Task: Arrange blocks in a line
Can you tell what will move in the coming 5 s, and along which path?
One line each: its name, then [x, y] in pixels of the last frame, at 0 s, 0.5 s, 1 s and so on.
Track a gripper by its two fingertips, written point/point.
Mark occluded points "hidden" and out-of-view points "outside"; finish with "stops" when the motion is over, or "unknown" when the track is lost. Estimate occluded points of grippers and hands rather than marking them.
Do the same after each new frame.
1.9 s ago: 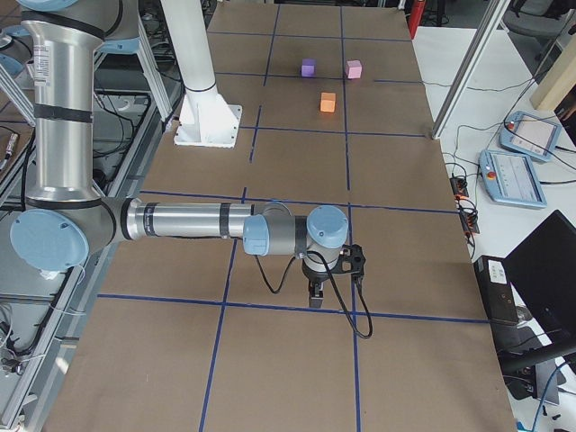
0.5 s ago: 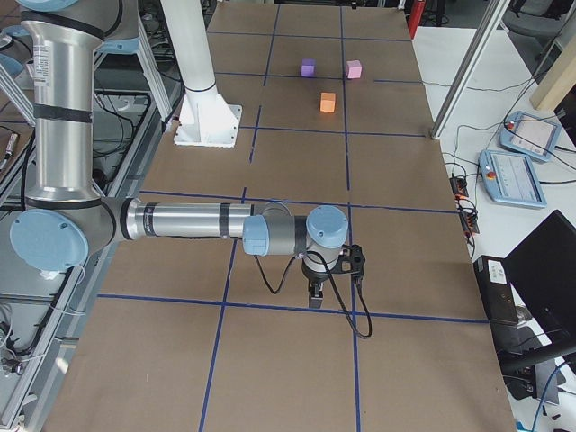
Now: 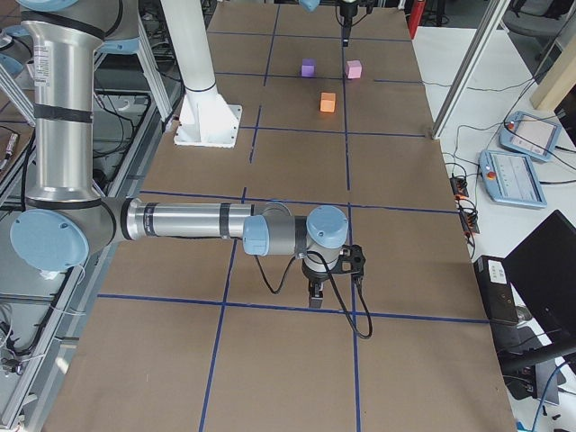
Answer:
orange block: [328, 103] [328, 103] [328, 103] [328, 103] [328, 103] [328, 103] [328, 103] [328, 103] [328, 103] [328, 87] [328, 69]
robot's left gripper: [343, 39]/[341, 49] [335, 58]/[333, 69] [328, 73]/[328, 85] [328, 82]/[329, 94] [326, 90]/[326, 101] [323, 93]/[323, 104] [322, 95]/[323, 106] [323, 97]/[324, 108] [324, 98]/[324, 105] [327, 77]/[329, 83] [323, 68]/[324, 74]

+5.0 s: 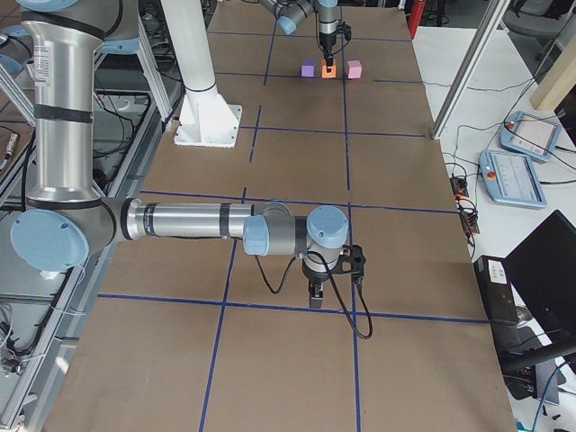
robot's left gripper: [323, 68]/[324, 74] [326, 68]/[327, 74] [325, 63]/[326, 69] [327, 65]/[327, 71] [327, 64]/[328, 70] [327, 61]/[327, 70] [338, 46]/[338, 55] [343, 14]/[343, 22] outside/[339, 6] outside/[329, 7] outside/[328, 7]

